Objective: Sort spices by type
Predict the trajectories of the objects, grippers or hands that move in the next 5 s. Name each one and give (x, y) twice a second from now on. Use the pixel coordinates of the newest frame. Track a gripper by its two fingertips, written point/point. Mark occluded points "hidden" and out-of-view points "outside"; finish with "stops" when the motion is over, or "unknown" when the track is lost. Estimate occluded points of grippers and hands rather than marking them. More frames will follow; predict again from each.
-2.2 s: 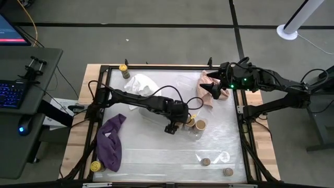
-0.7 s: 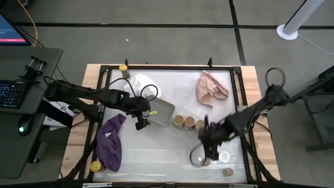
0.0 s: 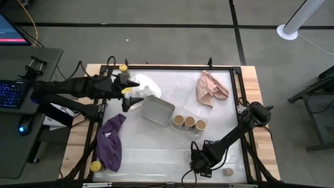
robot's left gripper: (140, 85)/(144, 98) (128, 77)/(131, 89) (124, 75)/(127, 86) (132, 79)/(136, 90) stops
robot's right gripper: (205, 168)/(206, 155) (211, 160)/(211, 153) (194, 100)/(197, 95) (188, 88)/(192, 84) (187, 90)/(193, 86) (187, 90)/(192, 86) (190, 91)/(191, 84) (193, 91)/(191, 84) (180, 88)/(179, 81) (190, 94)/(191, 87) (190, 95)/(190, 92)

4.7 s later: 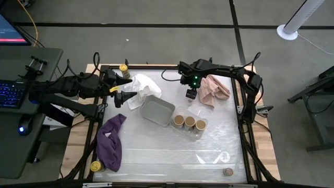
robot's right gripper: (191, 95)/(193, 89) (191, 95)/(191, 95) (193, 97)/(193, 97) (187, 99)/(187, 99) (187, 96)/(187, 94) (187, 100)/(184, 92) (183, 103)/(180, 95) (183, 101)/(182, 97) (182, 87)/(182, 87) (183, 98)/(183, 90) (184, 104)/(183, 95)

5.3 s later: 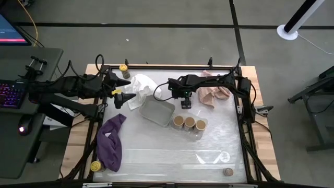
small brown-lidded spice jar: hidden (190, 98) (190, 99) (190, 100) (189, 101) (188, 102) (187, 102) (187, 102) hidden (183, 107) (179, 115)
robot's left gripper: (131, 83)/(136, 94) (131, 83)/(136, 95) (131, 83)/(136, 95) (131, 83)/(136, 95) (131, 83)/(136, 95) (131, 83)/(136, 95) (131, 83)/(136, 94) (132, 81)/(137, 92) (152, 88)/(156, 103) (179, 97)/(178, 112) (180, 107)/(176, 121)
robot's right gripper: (184, 103)/(184, 94) (185, 99)/(189, 91) (187, 102)/(194, 96) (182, 101)/(190, 97) (184, 103)/(193, 101) (182, 103)/(190, 99) (183, 103)/(190, 98) (186, 103)/(190, 99) (185, 99)/(187, 94) (185, 118)/(184, 112) (179, 123)/(177, 117)

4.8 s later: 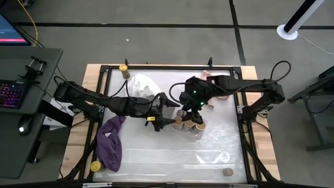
small brown-lidded spice jar: (181, 114) (176, 116) (174, 120) (173, 120) (173, 118) (176, 102) (178, 86) (184, 86) hidden hidden hidden
robot's left gripper: (180, 106)/(177, 120) (180, 113)/(174, 126) (181, 115)/(175, 129) (180, 118)/(176, 128) (179, 120)/(177, 126) (172, 112)/(170, 117) (174, 81)/(176, 86) (181, 87)/(182, 91) (180, 88)/(179, 92) (176, 94)/(175, 98) (174, 97)/(174, 102)
robot's right gripper: (182, 121)/(181, 115) (177, 124)/(175, 118) (175, 126)/(173, 120) (175, 126)/(173, 120) (175, 126)/(174, 120) (185, 109)/(186, 97) (199, 96)/(204, 84) (195, 100)/(200, 89) (191, 102)/(197, 92) stops

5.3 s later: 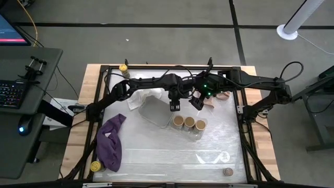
small brown-lidded spice jar: hidden hidden hidden (176, 104) (176, 104) (172, 105) (169, 107) stops
clear plastic tray: (181, 95) (179, 95) (178, 96) (177, 96) (177, 96) (175, 97) stops
robot's left gripper: (174, 99)/(175, 104) (175, 101)/(175, 107) (173, 100)/(174, 108) (177, 91)/(179, 98) (180, 99)/(180, 99) (177, 101)/(177, 101) (177, 99)/(177, 99) (163, 93)/(163, 93) (144, 102)/(144, 102) (145, 90)/(145, 90) (145, 87)/(145, 87)
robot's right gripper: (189, 101)/(195, 91) (189, 101)/(195, 91) (189, 101)/(195, 91) (189, 101)/(195, 90) (189, 101)/(195, 91) (189, 101)/(195, 91) (189, 101)/(195, 90) (189, 100)/(195, 89) (200, 120)/(204, 109) (221, 176)/(226, 170) (232, 175)/(232, 175)

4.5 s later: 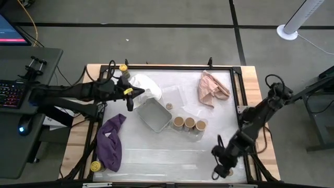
robot's right gripper: (221, 176)/(226, 170) (232, 175)/(232, 175) (231, 174)/(231, 174) (227, 147)/(227, 147) (224, 129)/(224, 129) (225, 129)/(231, 125) (216, 134)/(227, 131) stops

